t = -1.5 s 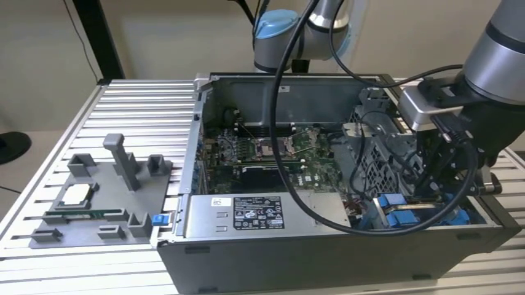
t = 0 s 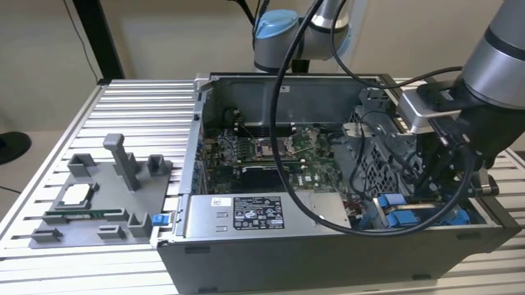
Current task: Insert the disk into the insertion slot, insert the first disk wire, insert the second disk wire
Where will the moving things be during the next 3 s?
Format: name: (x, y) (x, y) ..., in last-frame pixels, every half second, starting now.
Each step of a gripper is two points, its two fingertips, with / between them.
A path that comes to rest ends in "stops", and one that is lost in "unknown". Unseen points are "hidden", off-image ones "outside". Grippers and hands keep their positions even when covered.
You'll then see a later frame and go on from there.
gripper: (424, 187)/(424, 187) (424, 187)/(424, 187) (424, 188)/(424, 188) (423, 189)/(423, 189) (422, 190)/(422, 190) (415, 158)/(445, 207) (421, 147)/(454, 197)

